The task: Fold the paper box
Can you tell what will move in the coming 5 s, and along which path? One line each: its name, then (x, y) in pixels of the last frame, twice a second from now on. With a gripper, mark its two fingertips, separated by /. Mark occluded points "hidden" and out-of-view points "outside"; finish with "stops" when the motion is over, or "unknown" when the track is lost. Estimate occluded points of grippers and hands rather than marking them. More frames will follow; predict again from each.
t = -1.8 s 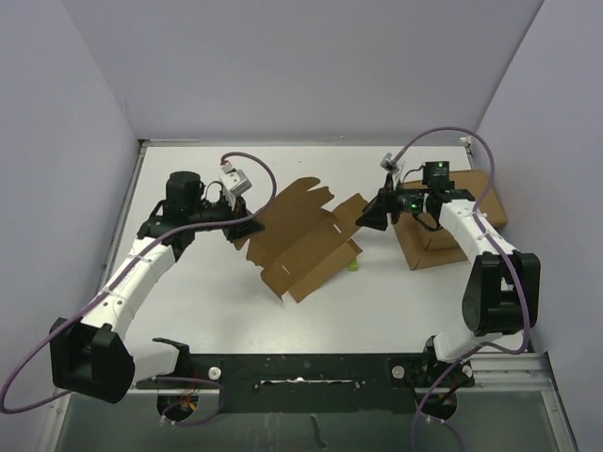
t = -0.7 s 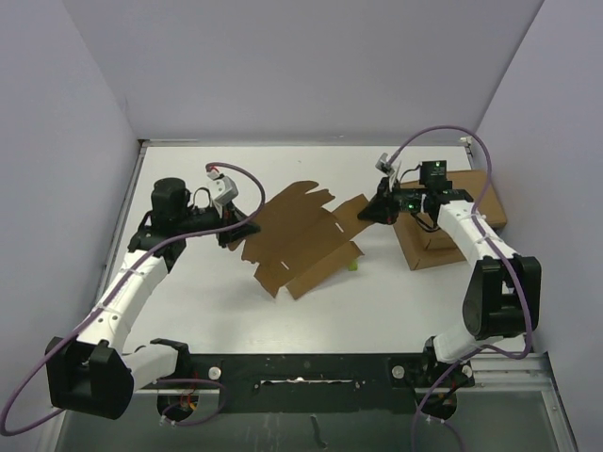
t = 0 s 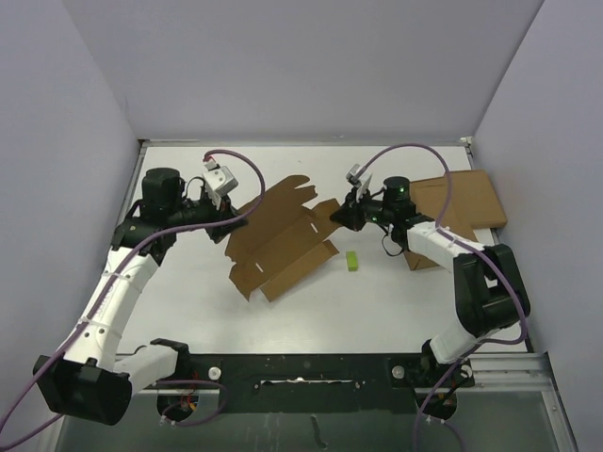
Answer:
brown cardboard box blank: (282, 238) (273, 227) (274, 232) (275, 234) (278, 234) (282, 235) (285, 237) (288, 238) (290, 240) (296, 247) (300, 254)
robot's left gripper: (247, 219)/(248, 221) (243, 199)/(244, 200) (247, 209)/(248, 210) (246, 207)/(247, 209) (249, 208)/(250, 210) (252, 209)/(253, 210) (257, 223)/(258, 224) (267, 233)/(268, 234) (268, 232)/(269, 232) (268, 236)/(269, 236) (270, 239)/(271, 239)
robot's right gripper: (332, 216)/(333, 214) (324, 214)/(325, 213) (320, 215)/(322, 213) (326, 211)/(331, 204) (326, 216)/(333, 206) (329, 213)/(330, 212) (330, 213)/(331, 212) (328, 212)/(329, 210) (329, 215)/(329, 214) (330, 223)/(330, 221) (331, 231)/(332, 227)

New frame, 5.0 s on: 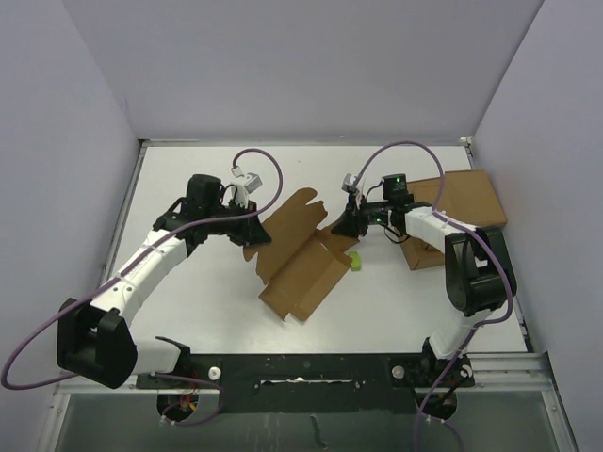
brown cardboard box blank: (301, 254) (301, 256) (301, 257) (301, 256) (298, 254) (293, 244) (287, 238) (282, 227) (283, 226) (287, 236) (288, 244)
robot's left gripper: (270, 239)/(271, 239) (269, 239)/(270, 240) (269, 240)/(270, 241) (270, 239)/(271, 240) (266, 236)/(267, 237) (262, 225)/(263, 226) (264, 219)/(265, 220) (249, 206)/(250, 207) (260, 213)/(261, 214) (264, 227)/(265, 228) (265, 235)/(266, 235)
robot's right gripper: (331, 231)/(332, 227) (333, 235)/(334, 231) (334, 236)/(335, 231) (335, 234)/(336, 228) (336, 235)/(338, 227) (340, 228)/(341, 225) (330, 221)/(330, 220) (327, 213)/(328, 212) (325, 216)/(326, 214) (325, 225)/(326, 224) (323, 237)/(325, 234)

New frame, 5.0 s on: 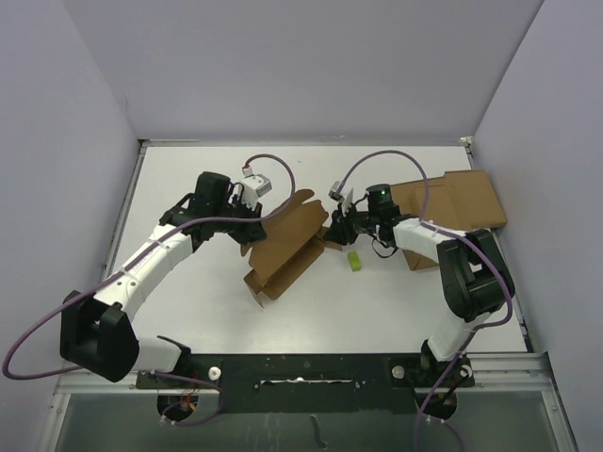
robot's left gripper: (265, 235)/(266, 235) (267, 235)/(268, 236) (270, 237)/(271, 238) (271, 238)/(272, 239) (270, 236)/(271, 237) (271, 239)/(272, 240) (274, 241)/(275, 243) (276, 246)/(277, 247) (272, 242)/(273, 243) (266, 240)/(267, 241) (265, 239)/(266, 240)
robot's right gripper: (323, 237)/(325, 234) (327, 238)/(332, 228) (338, 234)/(342, 217) (352, 205)/(353, 203) (336, 234)/(336, 231) (336, 246)/(335, 237) (334, 251)/(333, 239) (331, 251)/(331, 241) (325, 249)/(327, 238) (319, 244)/(321, 235) (315, 244)/(318, 233)

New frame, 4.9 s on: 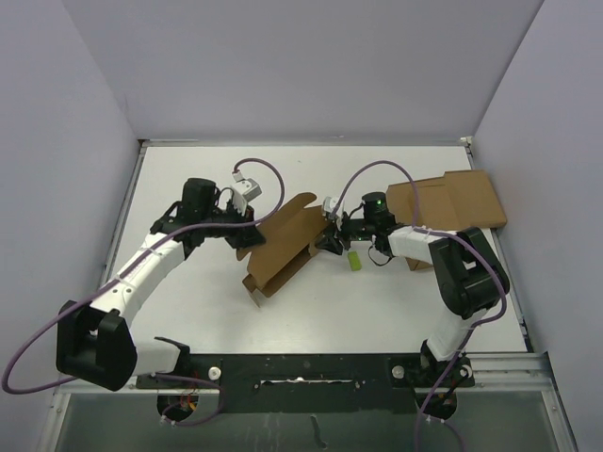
brown cardboard box blank: (283, 245) (280, 244) (280, 243) (284, 242) (290, 247) (298, 263) (306, 279) (309, 287) (310, 285) stops
robot's left gripper: (265, 239)/(266, 240) (264, 238)/(265, 239) (262, 235)/(262, 235) (258, 231)/(260, 232) (254, 225)/(265, 226) (232, 226)/(250, 228) (241, 257)/(259, 248) (260, 268)/(275, 262) (275, 257)/(284, 254) (280, 257)/(281, 257) (277, 258)/(278, 257)
robot's right gripper: (316, 245)/(318, 233) (314, 241)/(316, 235) (309, 241)/(311, 234) (312, 232)/(313, 230) (321, 230)/(322, 227) (340, 258)/(341, 255) (344, 265)/(344, 263) (345, 267)/(345, 265) (347, 265)/(348, 262) (347, 260)/(347, 258) (343, 257)/(344, 254)

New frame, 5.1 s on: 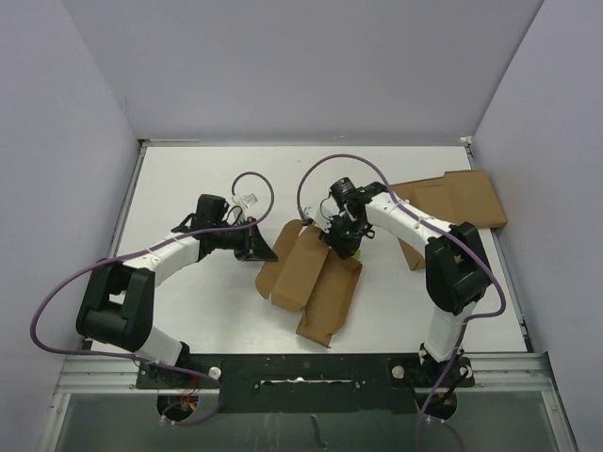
brown cardboard box blank: (309, 281) (306, 282) (306, 282) (306, 282) (305, 281) (304, 278) (305, 276) (303, 271) (305, 259) (308, 253) (312, 261)
robot's left gripper: (276, 258)/(277, 258) (274, 258)/(275, 257) (274, 258)/(275, 257) (273, 257)/(274, 257) (273, 256)/(274, 256) (273, 254)/(274, 253) (273, 253)/(274, 252) (273, 250)/(274, 250) (282, 229)/(282, 229) (289, 231)/(289, 233) (297, 239)/(298, 240)
robot's right gripper: (342, 257)/(343, 254) (341, 265)/(343, 261) (343, 266)/(344, 264) (343, 265)/(344, 262) (343, 263)/(344, 261) (340, 266)/(342, 260) (342, 260)/(343, 258) (342, 254)/(348, 238) (338, 231)/(341, 203) (356, 235)/(360, 204) (342, 245)/(342, 216)

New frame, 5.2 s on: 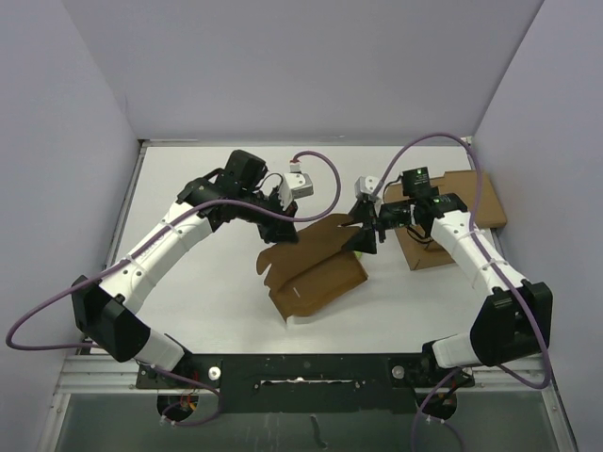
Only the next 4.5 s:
robot's left gripper: (298, 239)/(298, 240) (298, 239)/(298, 241) (293, 238)/(296, 242) (262, 237)/(278, 250) (256, 261)/(270, 267) (263, 280)/(272, 281) (271, 277)/(278, 278) (275, 280)/(279, 282) (270, 275)/(273, 276) (272, 273)/(273, 273)
robot's right gripper: (342, 246)/(341, 224) (339, 243)/(338, 237) (339, 244)/(339, 241) (341, 242)/(341, 240) (343, 240)/(343, 238) stops

